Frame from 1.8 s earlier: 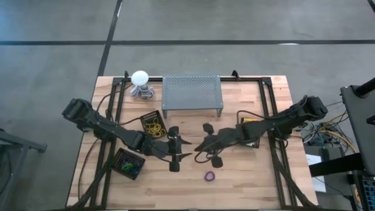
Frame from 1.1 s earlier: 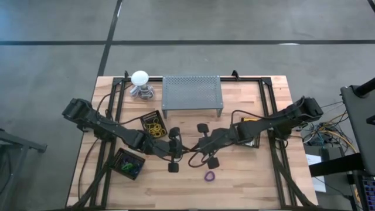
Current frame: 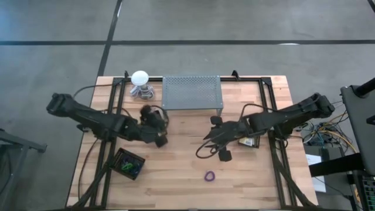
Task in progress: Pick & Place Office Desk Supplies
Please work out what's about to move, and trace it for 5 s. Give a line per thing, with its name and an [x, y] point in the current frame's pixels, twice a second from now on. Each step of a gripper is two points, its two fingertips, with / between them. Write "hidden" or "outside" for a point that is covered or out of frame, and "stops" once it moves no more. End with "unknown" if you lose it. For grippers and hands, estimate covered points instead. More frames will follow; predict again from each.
purple hair tie: [210, 176] [210, 176] [210, 176] [210, 176] [210, 176] hidden hidden hidden [188, 140] [184, 140] [183, 139]
robot's left gripper: [170, 123]/[170, 123] [157, 117]/[158, 117] [157, 117]/[160, 120] [162, 115]/[166, 119] [168, 123]/[171, 128] [168, 124]/[171, 128] [168, 124]/[171, 128] [173, 133]/[175, 138] [182, 138]/[183, 143] [182, 137]/[184, 142] [183, 138]/[183, 139]
robot's right gripper: [205, 147]/[204, 140] [207, 149]/[206, 144] [207, 150]/[207, 145] [209, 162]/[208, 157] [207, 179]/[204, 174] [206, 178]/[204, 173] [204, 171]/[203, 170] [196, 151]/[196, 149] [188, 138]/[188, 137] [181, 137]/[181, 135] [181, 136]/[181, 135]

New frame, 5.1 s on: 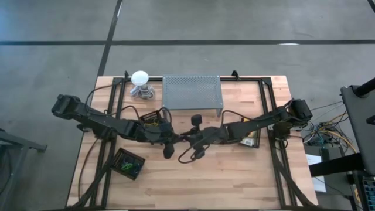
purple hair tie: [183, 139] [182, 137] [155, 133] hidden hidden [134, 169] stops
robot's left gripper: [183, 138]/[183, 139] [183, 138]/[183, 139] [157, 136]/[157, 136] [134, 162]/[134, 162] [128, 164]/[130, 165] [127, 163]/[132, 165] [152, 138]/[155, 140] [155, 136]/[158, 142] [156, 136]/[158, 145] [155, 134]/[158, 142] [156, 139]/[156, 140]
robot's right gripper: [181, 136]/[181, 134] [185, 139]/[184, 132] [199, 139]/[199, 132] [206, 138]/[206, 131] [207, 138]/[207, 130] stops

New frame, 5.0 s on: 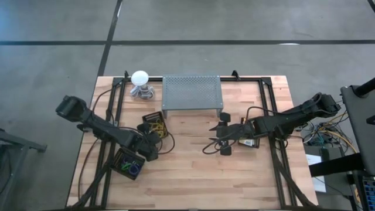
yellow rubber band: [156, 128] [166, 129] [172, 121] [175, 108] [179, 94] [178, 93] [178, 91] stops
black basket with yellow rubber bands: [155, 126] [165, 127] [171, 120] [174, 106] [178, 92] [177, 90] [177, 89] stops
robot's left gripper: [156, 139]/[156, 140] [161, 147]/[161, 147] [169, 125]/[169, 126] [173, 108]/[173, 108] [173, 105]/[173, 106] [172, 103]/[172, 104] [174, 100]/[174, 103] [173, 92]/[174, 96] [178, 118]/[178, 123] [184, 138]/[184, 143] [184, 139]/[184, 144]
robot's right gripper: [210, 138]/[210, 131] [210, 138]/[210, 131] [210, 138]/[210, 131] [210, 138]/[210, 131] [210, 138]/[210, 131] [210, 138]/[210, 131] [210, 138]/[210, 131] [214, 137]/[215, 130] [237, 147]/[239, 140] [244, 147]/[246, 141] [244, 148]/[246, 142]

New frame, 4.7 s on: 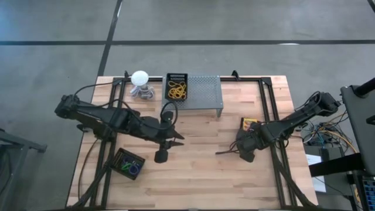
black basket with crayon box: [250, 132] [250, 131] [250, 129] [243, 121] [221, 103] [203, 93] [201, 92] stops
robot's left gripper: [184, 139]/[184, 144] [184, 139]/[184, 144] [185, 138]/[184, 143] [183, 139]/[183, 144] [177, 138]/[177, 143] [173, 140]/[172, 146] [173, 140]/[172, 146] [172, 140]/[171, 146] [171, 140]/[170, 146] [165, 148]/[166, 152] [143, 160]/[148, 164]
robot's right gripper: [244, 147]/[247, 141] [245, 148]/[247, 142] [246, 144]/[246, 144] [244, 136]/[244, 136] [221, 117]/[221, 117] [204, 107]/[204, 107] [200, 106]/[200, 106] [196, 105]/[196, 105] [197, 105]/[197, 101] [207, 111]/[207, 106] [216, 116]/[217, 111]

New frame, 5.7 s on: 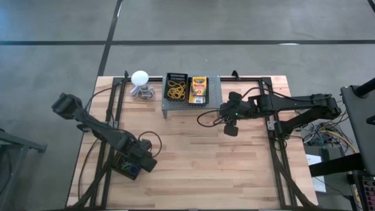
purple hair tie: [134, 169] [134, 166] hidden hidden hidden hidden [191, 144] hidden hidden hidden hidden
black basket with colored hair ties: [128, 164] [129, 160] [156, 148] [177, 142] [194, 137] [192, 137] [192, 137] [192, 137] [192, 137] [192, 137] [201, 136]
robot's left gripper: [142, 162]/[148, 166] [145, 163]/[146, 164] [163, 161]/[163, 162] [190, 154]/[190, 155] [195, 151]/[195, 152] [196, 146]/[196, 151] [174, 137]/[176, 144] [157, 133]/[161, 138] [153, 133]/[156, 139] stops
robot's right gripper: [220, 118]/[221, 112] [220, 117]/[221, 113] [221, 117]/[222, 113] [227, 115]/[227, 111] [230, 116]/[230, 113] [229, 117]/[229, 114] [216, 131]/[216, 128] [198, 144]/[198, 139] [191, 158]/[191, 150] [191, 156]/[192, 149] [194, 147]/[194, 147]

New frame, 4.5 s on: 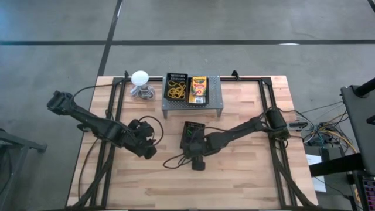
purple hair tie: hidden hidden [214, 141] [218, 127] [218, 105] hidden hidden hidden hidden [210, 97] [210, 97]
black basket with colored hair ties: [192, 137] [201, 136] [211, 136] [220, 121] [223, 100] [220, 91] [214, 90] stops
robot's right gripper: [191, 156]/[192, 149] [194, 147]/[194, 147] [209, 150]/[209, 150] [228, 134]/[228, 134] [228, 114]/[228, 114] [221, 103]/[221, 103] [215, 102]/[215, 102] [215, 105]/[215, 104] [217, 104]/[217, 100] [224, 104]/[225, 100] [234, 111]/[234, 107]

